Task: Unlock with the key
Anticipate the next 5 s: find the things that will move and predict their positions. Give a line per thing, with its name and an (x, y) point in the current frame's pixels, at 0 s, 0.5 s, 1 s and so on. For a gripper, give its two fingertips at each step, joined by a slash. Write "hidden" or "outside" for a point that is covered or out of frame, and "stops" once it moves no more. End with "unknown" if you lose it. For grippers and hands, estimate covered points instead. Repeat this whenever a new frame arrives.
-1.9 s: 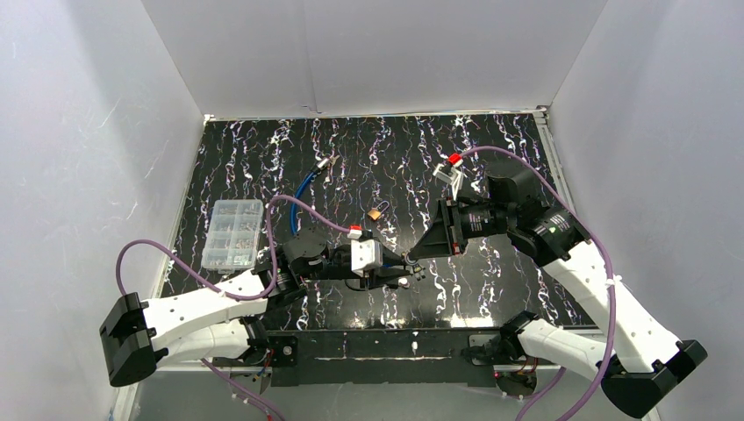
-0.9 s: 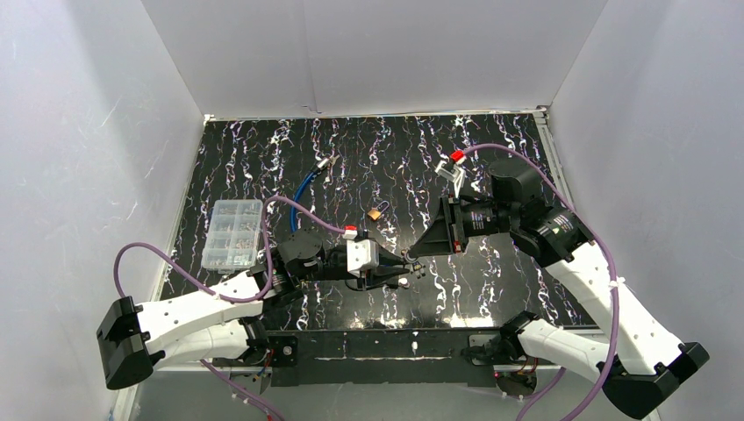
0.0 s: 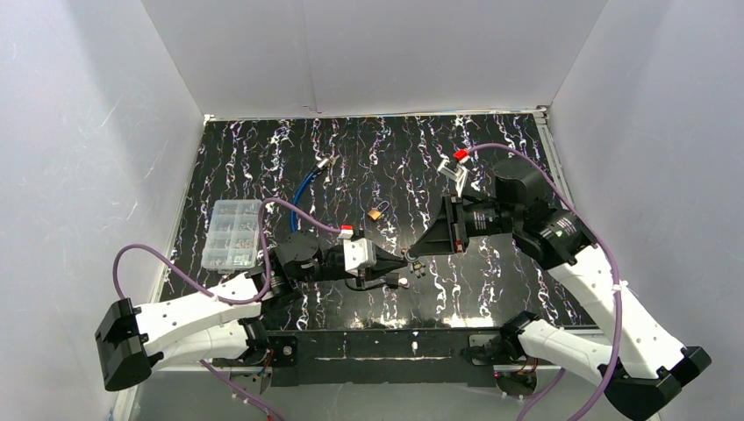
bunch of keys: (415, 266) (420, 283) (424, 315) (428, 344) (428, 344) (428, 344) (428, 344) (420, 321) (415, 262) (406, 252) (398, 247)
robot's left gripper: (408, 263)/(408, 264) (403, 264)/(403, 265) (398, 275)/(398, 276) (387, 288)/(387, 289) (378, 273)/(378, 276) (366, 239)/(367, 242) (368, 239)/(368, 243) (372, 247)/(373, 251) (388, 247)/(390, 268) (395, 238)/(393, 268) (393, 241)/(391, 267)
robot's right gripper: (410, 250)/(411, 249) (415, 257)/(416, 256) (418, 259)/(424, 255) (418, 259)/(429, 251) (423, 325)/(443, 316) (423, 348)/(445, 339) (423, 353)/(435, 347) (426, 326)/(426, 326) (425, 271)/(425, 271) (417, 254)/(417, 254) (410, 255)/(410, 255)

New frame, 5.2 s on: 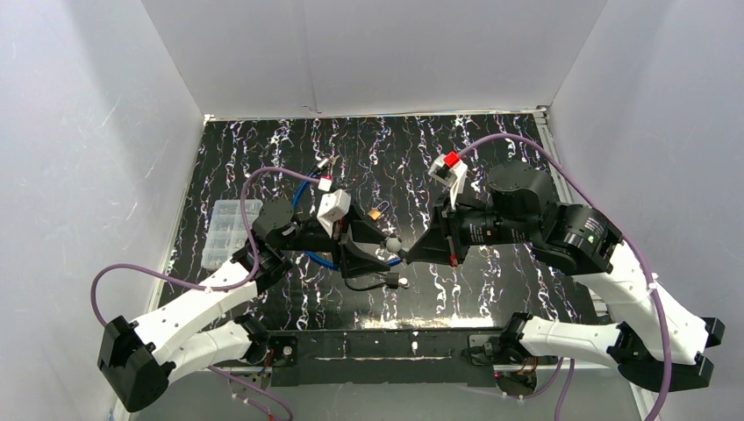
bunch of keys: (395, 247) (391, 242) (387, 239) (385, 239) (383, 240) (382, 242) (379, 250) (377, 261) (368, 257) (383, 235) (391, 228)
robot's left gripper: (392, 243)/(390, 265) (389, 253)/(387, 265) (389, 253)/(385, 272) (388, 254)/(385, 276) (388, 252)/(386, 272) (388, 254)/(387, 262) (386, 261)/(386, 261) (372, 259)/(372, 260) (367, 252)/(367, 253) (389, 213)/(389, 213) (399, 206)/(399, 206)
robot's right gripper: (407, 254)/(407, 254) (402, 248)/(402, 248) (397, 246)/(397, 246) (397, 246)/(397, 246) (396, 246)/(396, 246) (393, 249)/(393, 249) (396, 248)/(396, 248) (414, 259)/(419, 253) (398, 248)/(406, 238) (389, 228)/(390, 224) (392, 228)/(391, 227)

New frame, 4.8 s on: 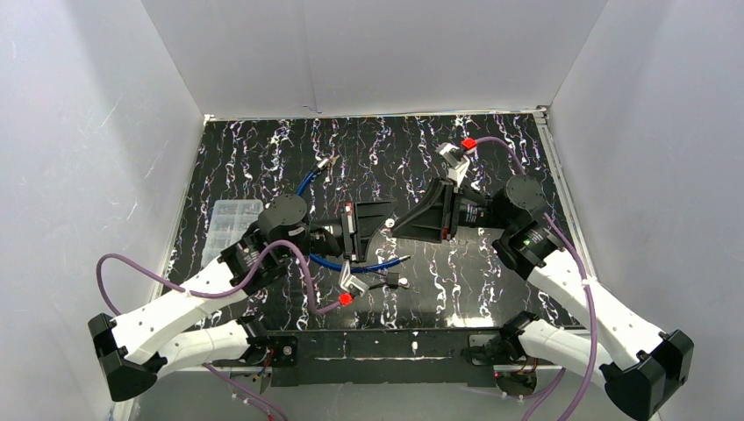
bunch of keys: (389, 228) (393, 229) (394, 236) (404, 242) (424, 245) (433, 248) (443, 247) stops
robot's left gripper: (398, 205)/(398, 205) (400, 206)/(400, 206) (400, 201)/(398, 202) (386, 182)/(371, 209) (354, 174)/(351, 211) (375, 192)/(365, 217) (384, 185)/(371, 202) (391, 210)/(376, 224) (388, 219)/(373, 234) (373, 216)/(367, 225) (377, 218)/(374, 222)
robot's right gripper: (392, 230)/(391, 226) (390, 224)/(389, 223) (390, 219)/(390, 219) (410, 228)/(410, 228) (426, 236)/(426, 236) (440, 238)/(440, 238) (443, 232)/(443, 232) stops

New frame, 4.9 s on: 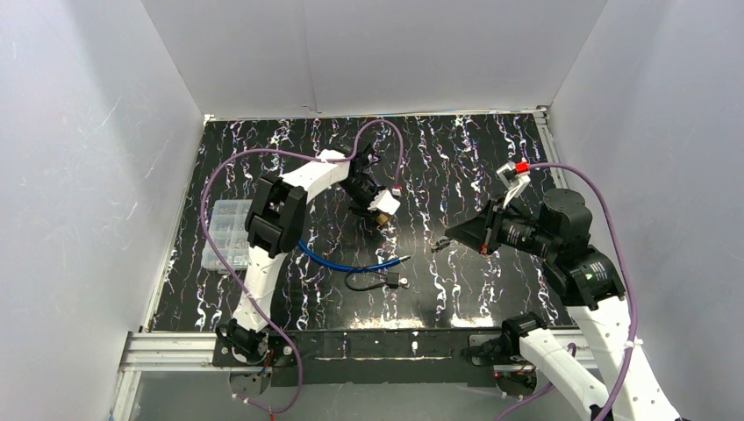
brass padlock: (380, 216) (378, 223) (382, 195) (389, 182) (396, 184) (401, 197) stops
bunch of keys: (442, 243) (448, 242) (438, 243) (431, 242) (426, 239) (423, 235) (422, 233) (422, 231) (418, 232) stops
robot's left gripper: (377, 216)/(374, 222) (372, 227)/(372, 228) (381, 200)/(380, 200) (384, 183)/(384, 184) (392, 185)/(392, 186) (396, 199)/(396, 200) stops
robot's right gripper: (446, 230)/(446, 230) (446, 228)/(446, 228) (444, 227)/(444, 227) (434, 231)/(434, 231) (426, 224)/(426, 224) (423, 221)/(423, 221) (422, 220)/(422, 220) (421, 219)/(421, 219) (418, 218)/(418, 218) (417, 217)/(417, 217) (413, 215)/(413, 215)

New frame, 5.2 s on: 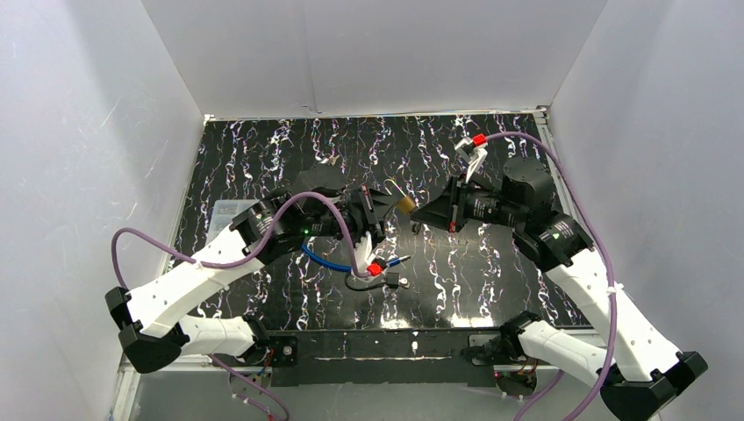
bunch of keys: (416, 226) (413, 229) (416, 230) (417, 232) (424, 231) (423, 231) (422, 232) (418, 233) hidden (412, 242) (415, 236)
robot's left gripper: (398, 202)/(397, 203) (415, 195)/(395, 222) (423, 155)/(402, 198) (423, 183)/(396, 221) (417, 187)/(394, 226) (413, 205)/(402, 240) (414, 216)/(413, 222) (414, 216)/(412, 221) (409, 216)/(407, 221) stops
robot's right gripper: (411, 214)/(411, 214) (412, 212)/(412, 212) (414, 217)/(414, 217) (418, 217)/(418, 217) (419, 219)/(419, 219) (419, 218)/(419, 218) (420, 215)/(420, 215) (417, 217)/(417, 217) (413, 218)/(414, 217) (409, 219)/(424, 207) (403, 218)/(415, 209)

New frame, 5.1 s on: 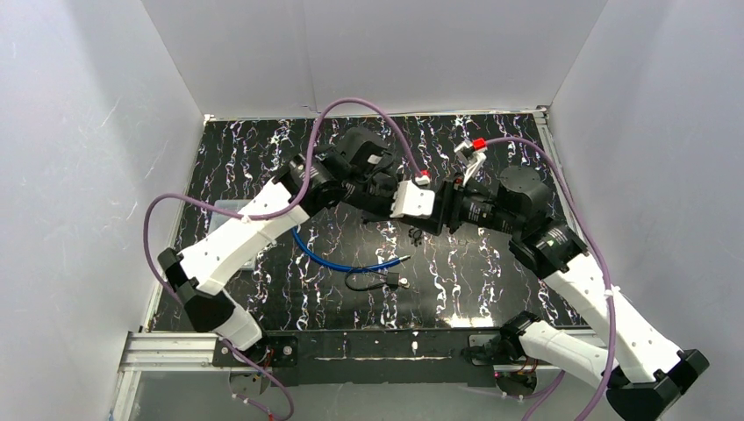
brass padlock: hidden hidden hidden (407, 194) (399, 199) (390, 207) stops
bunch of keys: (415, 235) hidden hidden (428, 213) (419, 216) (401, 217) (395, 215) stops
robot's left gripper: (406, 215)/(405, 220) (410, 203)/(409, 209) (409, 194)/(407, 203) (422, 178)/(415, 222) (372, 148)/(381, 192) (364, 160)/(372, 203) (357, 168)/(366, 212) (350, 181)/(356, 225) (330, 205)/(325, 253) (327, 231)/(305, 268) (335, 243)/(313, 276)
robot's right gripper: (402, 216)/(411, 210) (404, 204)/(410, 205) (404, 200)/(404, 200) (418, 197)/(418, 197) (411, 196)/(411, 196) (396, 210)/(396, 210) (393, 202)/(393, 203) (397, 197)/(413, 210) (391, 252)/(414, 253) (396, 276)/(420, 274) (388, 278)/(410, 274)

